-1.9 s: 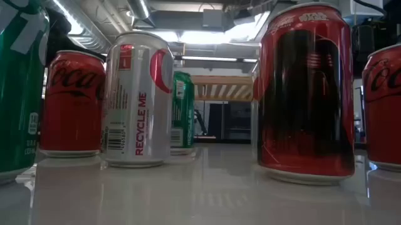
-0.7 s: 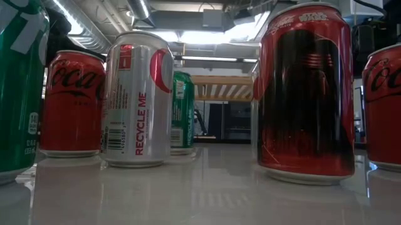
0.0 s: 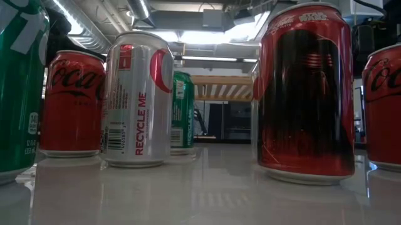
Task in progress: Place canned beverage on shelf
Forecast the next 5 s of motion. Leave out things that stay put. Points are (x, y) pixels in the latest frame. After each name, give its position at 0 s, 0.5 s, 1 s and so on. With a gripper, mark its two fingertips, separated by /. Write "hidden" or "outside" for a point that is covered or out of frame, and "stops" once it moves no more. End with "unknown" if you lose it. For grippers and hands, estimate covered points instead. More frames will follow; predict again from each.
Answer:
robot's right gripper: (306, 66)/(306, 66) (307, 64)/(307, 64) (307, 64)/(306, 66) (317, 26)/(307, 47) outside/(313, 3) outside outside outside outside/(352, 15) outside/(371, 55) outside/(372, 79)

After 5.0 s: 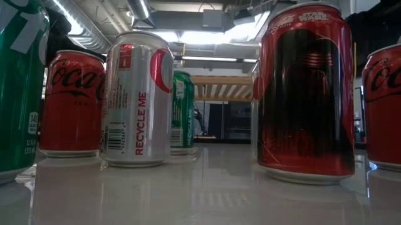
red Coca-Cola Zero can: (395, 108) (393, 105) (395, 103) (399, 103) (399, 103) (399, 102) (398, 101) (395, 100) stops
robot's right gripper: outside/(372, 79) outside/(365, 77) outside/(365, 66) outside/(373, 74) outside/(376, 75) outside/(366, 77) outside/(365, 70) outside/(359, 71) outside/(357, 69) stops

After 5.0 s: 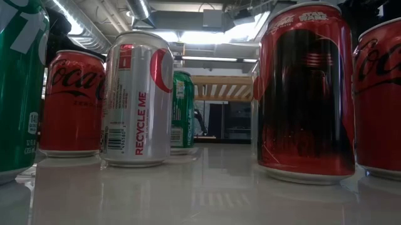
red Coca-Cola Zero can: (392, 99) (392, 99) (392, 99) (392, 99) (393, 99) (397, 90) (391, 34) (346, 8) (295, 17) (274, 29) (258, 40)
robot's right gripper: outside/(355, 68) outside/(349, 73) outside/(352, 104) outside/(352, 106) outside/(357, 103) outside/(364, 101) outside/(363, 37) outside outside/(269, 16) (269, 29)/(255, 41) (261, 37)/(252, 45)

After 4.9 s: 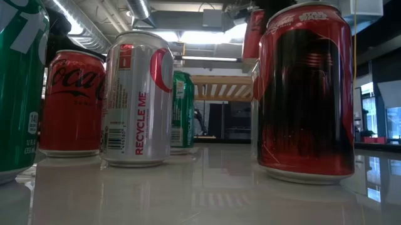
red Coca-Cola Zero can: (258, 37) (257, 50) (249, 57) (249, 59) (250, 62) (250, 64) (250, 65) (250, 64) (249, 65) stops
robot's right gripper: (262, 34)/(252, 42) (257, 46)/(252, 53) (250, 53)/(244, 59) (250, 55)/(244, 61) (251, 59)/(246, 63) (250, 61)/(247, 65) (250, 60)/(248, 65) (249, 60)/(247, 65) (249, 60)/(247, 65) (248, 59)/(246, 65) (250, 62)/(248, 66)

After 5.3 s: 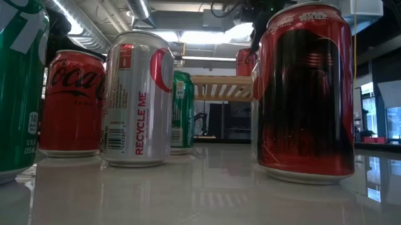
robot's left gripper: (106, 60)/(106, 60) (106, 60)/(106, 60) (105, 18)/(105, 18) (106, 18)/(104, 11) (113, 38)/(112, 19) outside outside outside outside outside outside
robot's right gripper: (253, 50)/(251, 55) (261, 34)/(258, 42) outside/(258, 10) outside outside/(288, 9) (301, 21)/(283, 41) (302, 24)/(284, 43) (302, 24)/(284, 43) (297, 19)/(281, 39) stops

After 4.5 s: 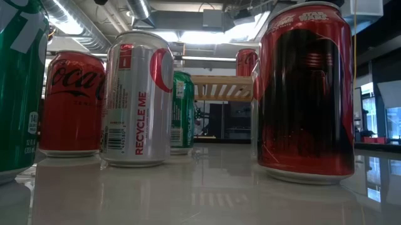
robot's left gripper: outside outside outside (120, 45)/(100, 14) (100, 48)/(76, 15) (102, 43)/(83, 5) (109, 47)/(92, 14) (117, 65)/(106, 37) (104, 71)/(96, 46) (97, 68)/(85, 42) (96, 79)/(81, 58)

